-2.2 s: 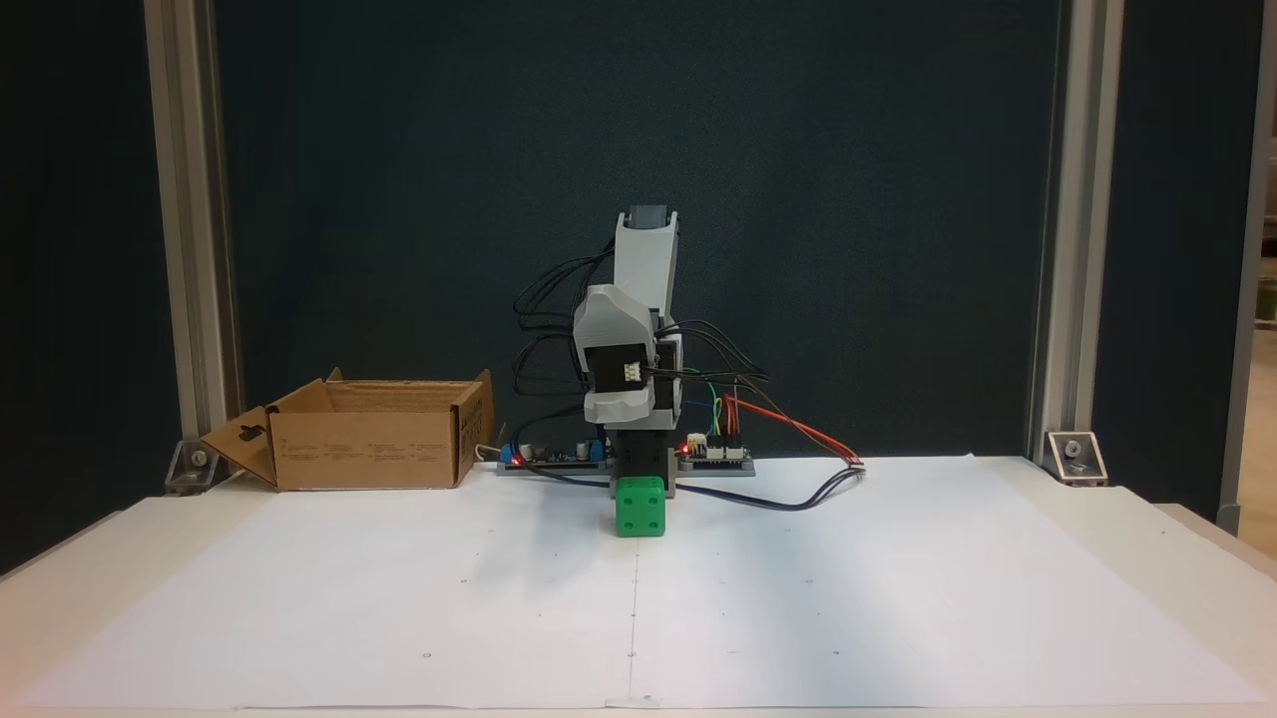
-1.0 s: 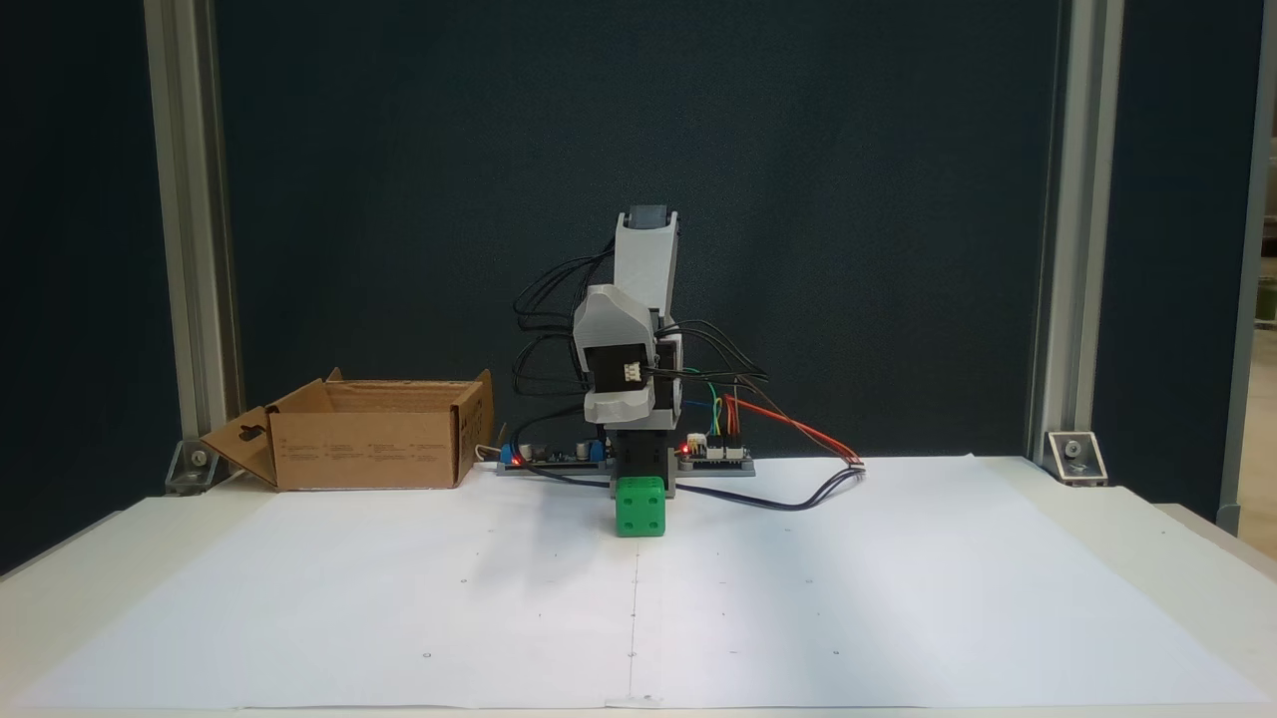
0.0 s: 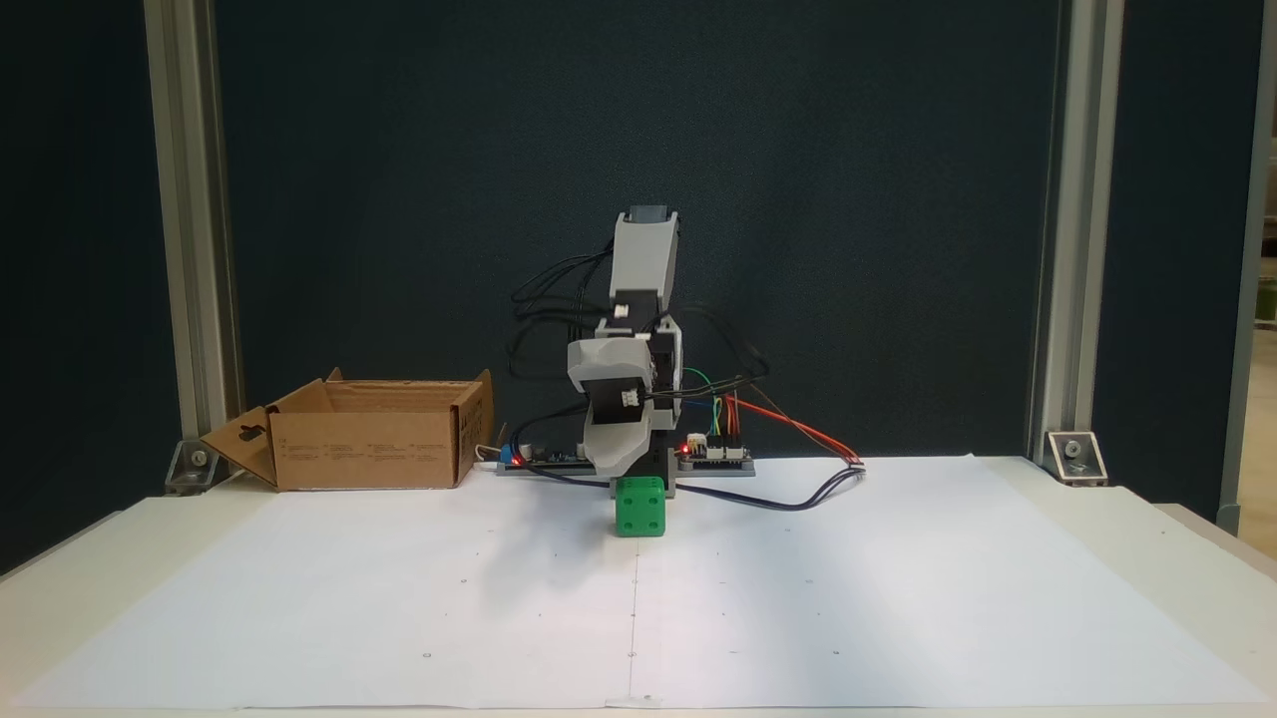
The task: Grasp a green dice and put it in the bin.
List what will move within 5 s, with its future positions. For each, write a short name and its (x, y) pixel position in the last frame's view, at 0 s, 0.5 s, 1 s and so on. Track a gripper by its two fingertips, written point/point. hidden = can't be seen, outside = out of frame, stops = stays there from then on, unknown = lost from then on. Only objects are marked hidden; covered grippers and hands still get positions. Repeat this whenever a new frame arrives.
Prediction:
grey robot gripper: (585, 369)/(607, 473) (606, 389)/(623, 453) (619, 383)/(634, 419) (620, 337)/(636, 363) (624, 349)/(637, 368) (632, 392)/(639, 393) (638, 418)/(641, 413) (638, 453)/(641, 441) (641, 487)/(641, 473) (641, 501)/(641, 486) (641, 516)/(641, 499)

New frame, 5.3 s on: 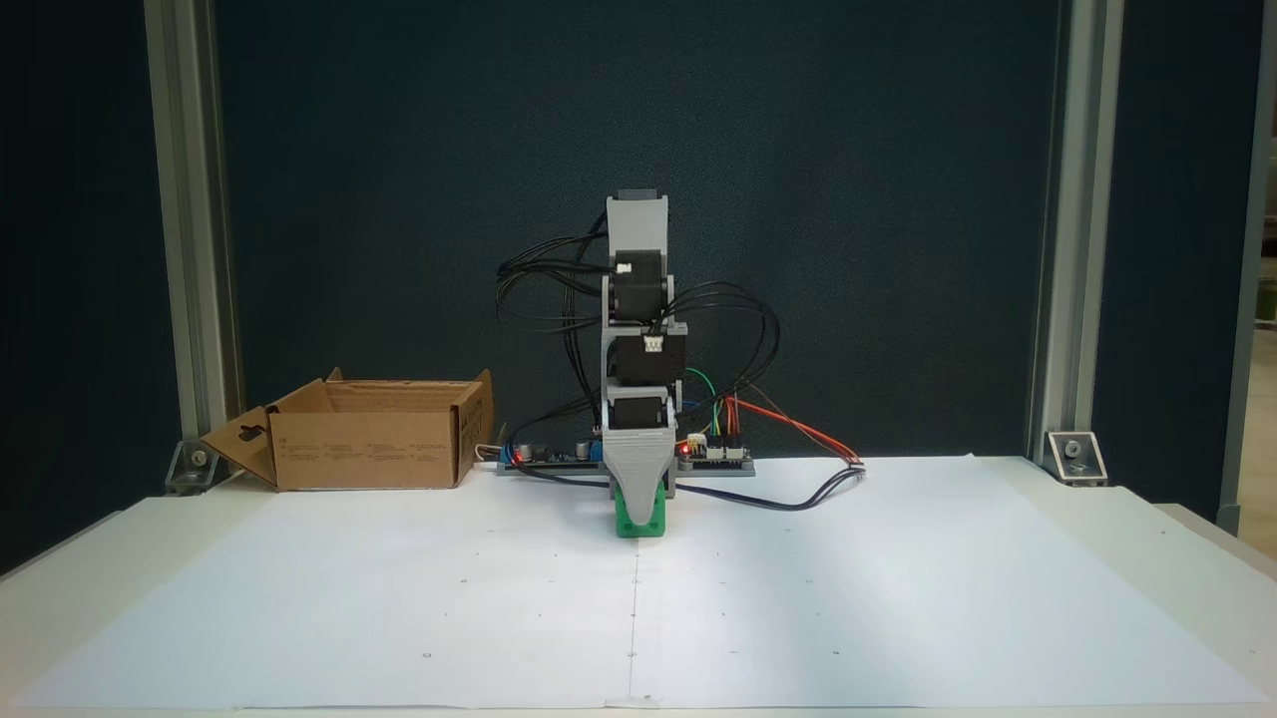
green dice: (641, 507) (641, 507) (638, 497) (612, 365) (496, 330) (406, 349) (377, 393) hidden hidden hidden hidden
grey robot gripper: (641, 525)/(641, 507) (635, 534)/(638, 515) (635, 527)/(638, 507) (596, 389)/(610, 380) (459, 340)/(506, 350) (366, 352)/(424, 369) (342, 408)/(411, 417) (363, 382)/(438, 410) (413, 264)/(472, 346) (507, 236)/(540, 345) (603, 282)/(613, 397)

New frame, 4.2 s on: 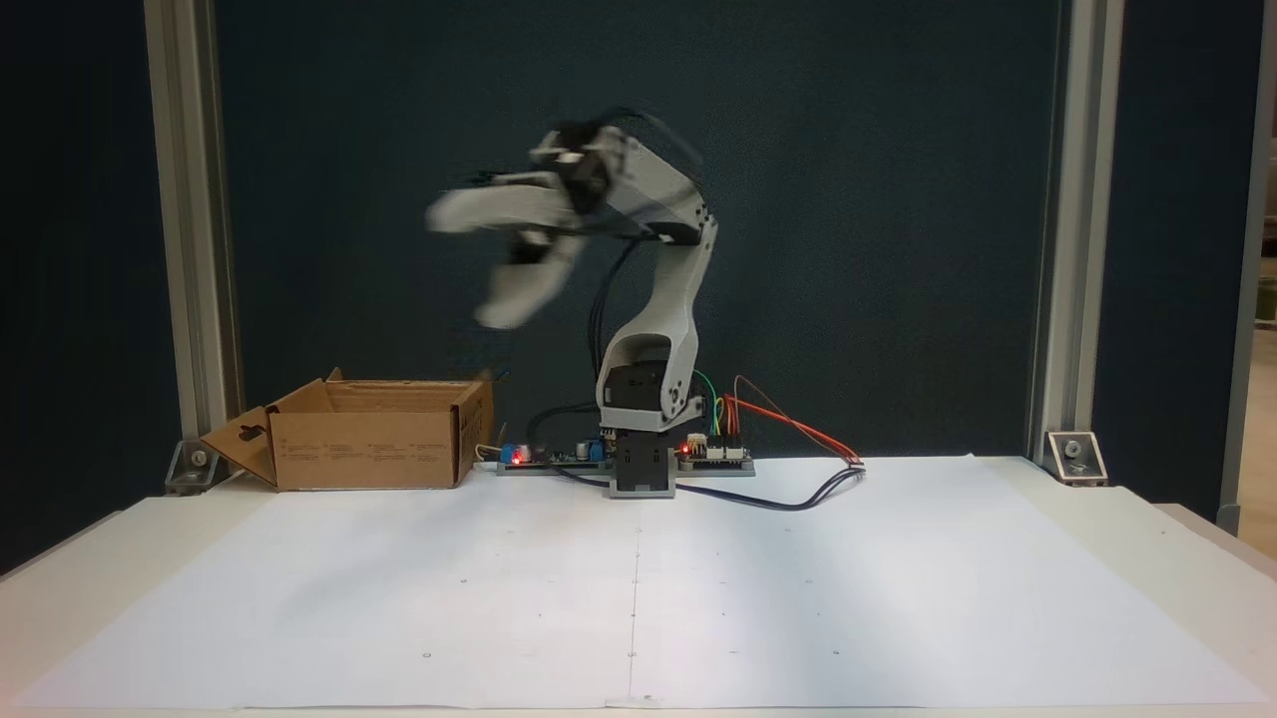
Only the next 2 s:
grey robot gripper: (433, 217)/(485, 321) (556, 249)/(578, 361) (599, 322)/(611, 438) (599, 322)/(604, 439) (609, 276)/(608, 396)

